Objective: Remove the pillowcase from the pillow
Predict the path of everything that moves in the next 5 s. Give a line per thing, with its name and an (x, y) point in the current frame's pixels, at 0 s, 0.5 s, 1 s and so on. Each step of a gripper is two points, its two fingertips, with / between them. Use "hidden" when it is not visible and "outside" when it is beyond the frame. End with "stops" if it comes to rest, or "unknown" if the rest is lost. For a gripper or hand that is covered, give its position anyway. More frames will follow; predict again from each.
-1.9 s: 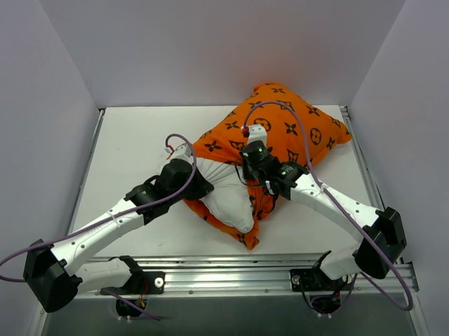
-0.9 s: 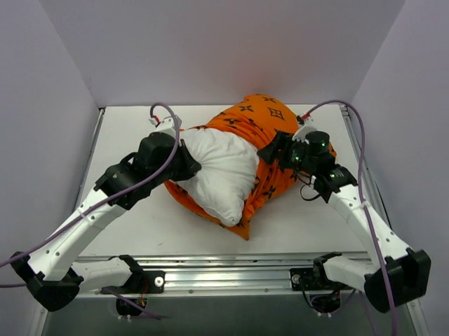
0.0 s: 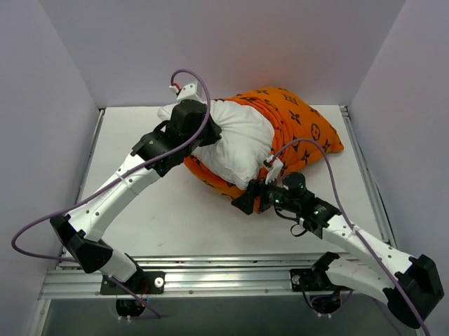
white pillow: (248, 134) (242, 134) (238, 142) (234, 154) (231, 166) (227, 170) (225, 175) (226, 179) (226, 179) (220, 183) (214, 186)
orange patterned pillowcase: (274, 135) (272, 129) (268, 131) (262, 139) (257, 145) (256, 147) (256, 147) (259, 146) (260, 147) (267, 162) (270, 171)
robot's left gripper: (219, 128)/(219, 128) (216, 138)/(216, 138) (189, 148)/(190, 148) (179, 152)/(179, 152) (172, 189)/(182, 186) (147, 178)/(170, 171) (175, 171)/(197, 168) (196, 185)/(197, 185) (193, 185)/(193, 185) (184, 182)/(185, 182) (174, 184)/(174, 184)
robot's right gripper: (233, 201)/(245, 195) (259, 175)/(259, 175) (279, 167)/(279, 167) (296, 166)/(296, 166) (303, 159)/(317, 168) (244, 145)/(263, 143) (224, 152)/(244, 145) (209, 145)/(229, 133) (202, 150)/(209, 144) (245, 122)/(245, 122) (251, 125)/(251, 125)

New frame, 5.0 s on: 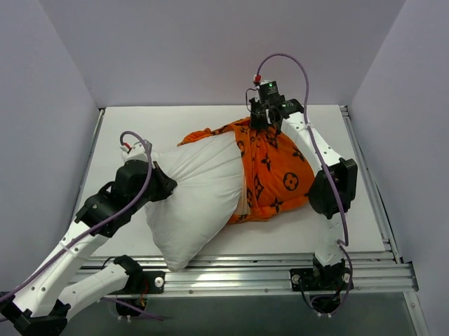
white pillow: (214, 186) (216, 182) (210, 181) (203, 173) (202, 172) (202, 169) (202, 169) (206, 171) (206, 177) (209, 182) (210, 185)
orange patterned pillowcase: (270, 171) (270, 171) (267, 169) (251, 153) (250, 152) (253, 148) (250, 142) (254, 139) stops
robot's left gripper: (174, 184)/(174, 184) (154, 165)/(179, 160) (199, 181)/(221, 197) (203, 179)/(223, 195) (213, 188)/(213, 188) (213, 180)/(213, 180) (208, 177)/(208, 177) (205, 173)/(205, 173) (193, 175)/(193, 175) (204, 178)/(226, 186) (158, 164)/(183, 159)
robot's right gripper: (250, 125)/(250, 125) (258, 122)/(275, 123) (259, 153)/(276, 155) (248, 138)/(265, 138) (253, 151)/(272, 151) (235, 189)/(253, 185) (241, 180)/(241, 180) (285, 151)/(285, 151) (290, 147)/(290, 147) (286, 138)/(300, 147) (256, 135)/(275, 135)

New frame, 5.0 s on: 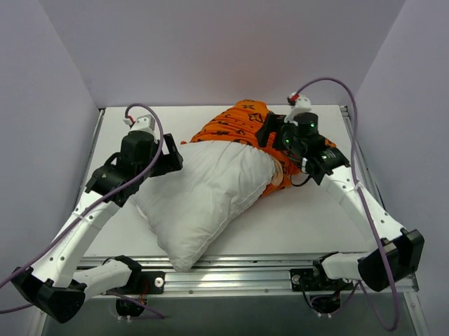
white pillow: (210, 186) (209, 191) (207, 194) (209, 193) (208, 199) (205, 206) (199, 202) (196, 187) (172, 171) (138, 161) (141, 152)
orange patterned pillowcase: (255, 139) (263, 142) (265, 143) (264, 142) (259, 144) (254, 149) (266, 152) (281, 151) (297, 150) (323, 150) (331, 143)
robot's left gripper: (158, 164)/(183, 159) (161, 168)/(183, 161) (182, 155)/(201, 152) (201, 163)/(202, 163) (199, 151)/(199, 151) (197, 155)/(197, 155) (194, 153)/(194, 154) (180, 155)/(181, 155) (137, 156)/(138, 156) (121, 136)/(121, 136) (123, 118)/(125, 117)
robot's right gripper: (256, 135)/(275, 135) (236, 162)/(255, 161) (238, 161)/(256, 162) (238, 161)/(256, 161) (236, 134)/(257, 132) (215, 129)/(234, 121) (249, 120)/(249, 120) (309, 113)/(309, 113) (349, 112)/(349, 112) (369, 95)/(369, 95) (371, 84)/(371, 84)

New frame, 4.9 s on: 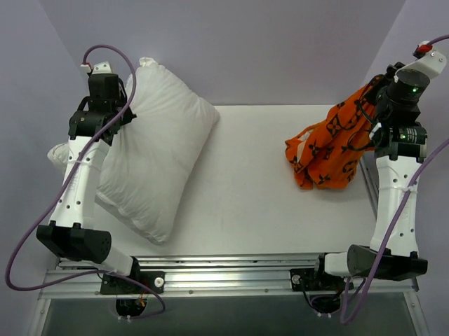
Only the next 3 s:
white pillow: (141, 150) (138, 162) stops
orange patterned pillowcase: (336, 141) (303, 154) (259, 183) (248, 192) stops
robot's left gripper: (125, 113)/(125, 113) (106, 145)/(131, 132) (88, 154)/(117, 143) (78, 161)/(109, 150) (41, 171)/(78, 156) (4, 197)/(43, 177) (13, 193)/(52, 174)
robot's right gripper: (377, 82)/(377, 82) (285, 97)/(285, 97) (211, 185)/(217, 182) (232, 139)/(259, 135) (356, 111)/(388, 128) (383, 135)/(418, 154) (384, 131)/(418, 151)

